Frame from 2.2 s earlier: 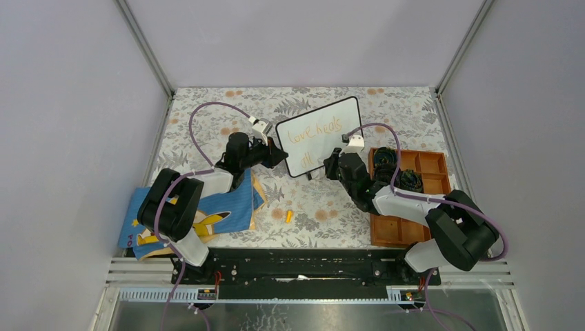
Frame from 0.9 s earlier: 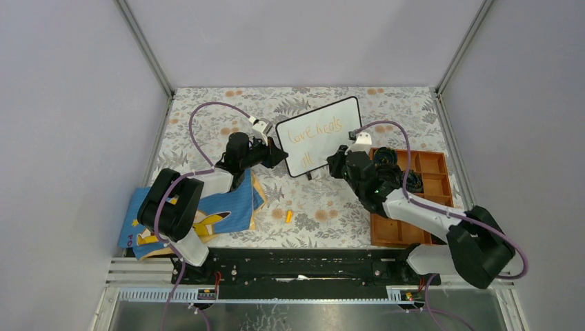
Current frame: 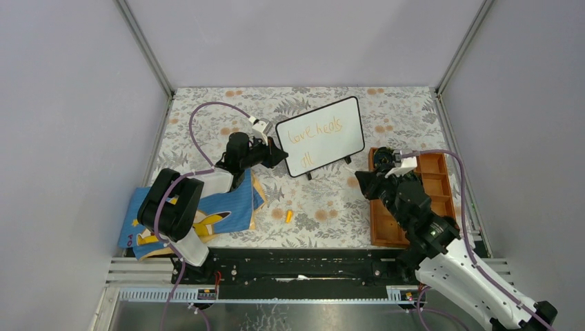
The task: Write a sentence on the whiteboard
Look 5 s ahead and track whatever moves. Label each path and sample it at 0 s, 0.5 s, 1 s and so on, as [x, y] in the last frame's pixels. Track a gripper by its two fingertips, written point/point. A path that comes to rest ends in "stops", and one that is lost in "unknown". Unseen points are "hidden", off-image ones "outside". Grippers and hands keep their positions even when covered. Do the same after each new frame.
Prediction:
robot's left gripper: [285, 152]/[286, 152] [285, 152]/[285, 152] [282, 154]/[282, 154] [276, 159]/[281, 161] [272, 159]/[279, 162] [254, 154]/[268, 156] [216, 146]/[239, 141] [224, 159]/[246, 151] [271, 186]/[293, 194] [270, 189]/[292, 198] [278, 191]/[297, 198]
robot's right gripper: [357, 172]/[359, 172] [361, 178]/[364, 178] [361, 179]/[363, 179] [362, 179]/[364, 178] [362, 179]/[364, 178] [361, 179]/[363, 179] [360, 179]/[362, 179] [358, 177]/[360, 177] [360, 176]/[363, 176] [355, 176]/[357, 175] [343, 174]/[345, 173]

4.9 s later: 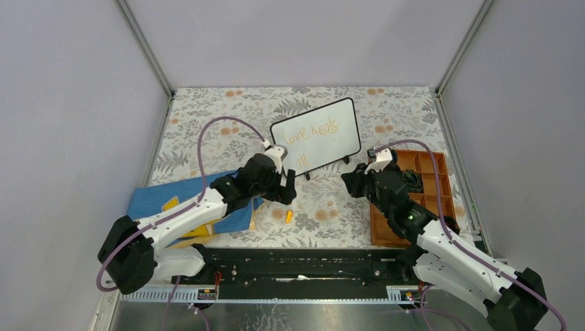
robot's left gripper: [276, 187]/[296, 194] [283, 212]/[295, 217] [282, 214]/[291, 218] [285, 215]/[292, 217] [289, 214]/[290, 215] [283, 211]/[295, 212] [282, 207]/[293, 211] [283, 213]/[292, 217] [285, 213]/[290, 216] stops

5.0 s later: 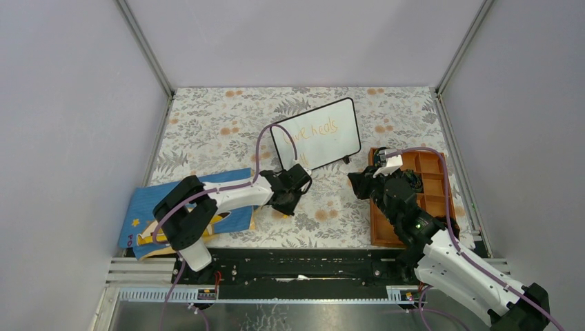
yellow marker cap: [284, 215] [286, 203] [282, 177] [274, 151] [257, 116] [260, 107] [259, 105] [257, 107] stops
white marker: hidden hidden hidden [351, 164] [334, 127] [311, 143] [296, 152] [295, 146] [292, 144] [289, 144] [287, 144]
robot's left gripper: [289, 213]/[289, 213] [284, 199]/[284, 199] [284, 180]/[284, 180] [275, 150]/[275, 150] [257, 114]/[257, 114] [260, 104]/[260, 104] [258, 102]/[258, 102] [256, 104]/[256, 104] stops
robot's right gripper: [350, 174]/[352, 173] [350, 174]/[352, 174] [352, 174]/[354, 174] [350, 160]/[352, 160] [333, 123]/[335, 123] [316, 137]/[318, 135] [292, 156]/[295, 154] [298, 143]/[301, 141] [292, 144]/[295, 141] [288, 144]/[291, 142] [286, 144]/[289, 141]

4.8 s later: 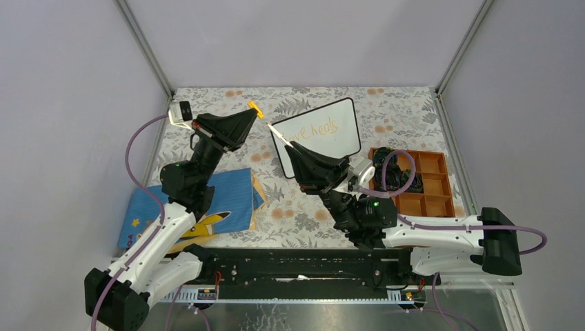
robot's left gripper: [255, 108]/[255, 108] [256, 110]/[256, 110] [256, 111]/[256, 111] [257, 112]/[257, 112] [258, 113]/[258, 113] [257, 114]/[257, 114] [259, 112]/[259, 112] [263, 112]/[263, 112] [267, 113]/[267, 113] stops
robot's right gripper: [288, 144]/[290, 142] [286, 144]/[289, 141] [286, 144]/[288, 142] [284, 144]/[287, 142] [284, 144]/[287, 142] [281, 140]/[284, 138] [279, 138]/[282, 136] [279, 136]/[282, 134] [281, 133]/[284, 131] stops

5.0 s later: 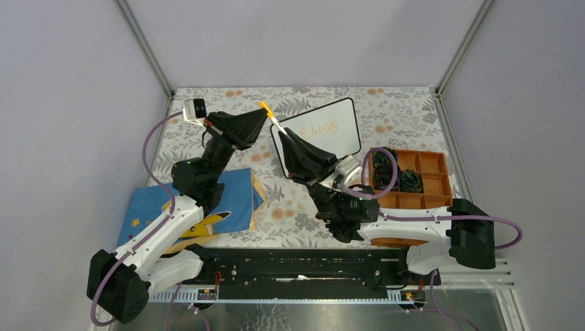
robot's left gripper: [268, 109]/[268, 109] [268, 109]/[267, 109] [277, 115]/[271, 115] [272, 108]/[263, 111] [273, 104]/[267, 106] [272, 105]/[269, 106] [271, 105]/[270, 105] [272, 106]/[272, 107] [274, 108]/[273, 108] [276, 107]/[275, 107] [290, 123]/[284, 124]

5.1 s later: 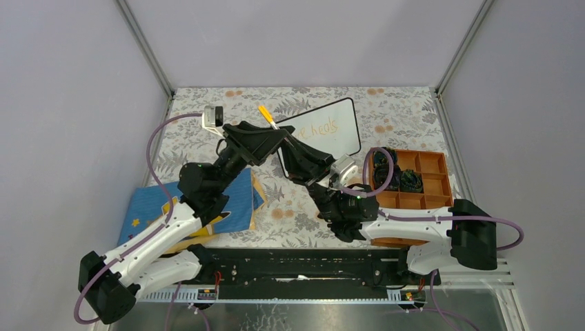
yellow marker cap: [266, 114] [269, 117] [270, 119] [267, 119] [265, 125] [268, 142] [276, 155] [279, 159] [282, 160] [286, 159] [259, 135]
white marker: [284, 136] [288, 139] [290, 140] [288, 141] [283, 147] [278, 162] [282, 175] [285, 178] [288, 180] [289, 179] [264, 156]
robot's left gripper: [293, 126]/[287, 129] [285, 126]/[282, 129] [287, 125]/[286, 126] [286, 125]/[286, 125] [278, 125]/[278, 125] [282, 151]/[282, 152] [287, 165]/[288, 165] [290, 168]/[290, 169] [291, 168]/[293, 176] [296, 174]/[296, 174] [271, 143]/[271, 143]
robot's right gripper: [280, 133]/[283, 131] [287, 136]/[290, 134] [287, 138]/[290, 136] [285, 140]/[290, 136] [281, 161]/[304, 138] [290, 187]/[305, 166] [281, 189]/[290, 176] [281, 188]/[283, 185] [285, 188]/[285, 188] [287, 187]/[287, 187] [300, 188]/[320, 172]

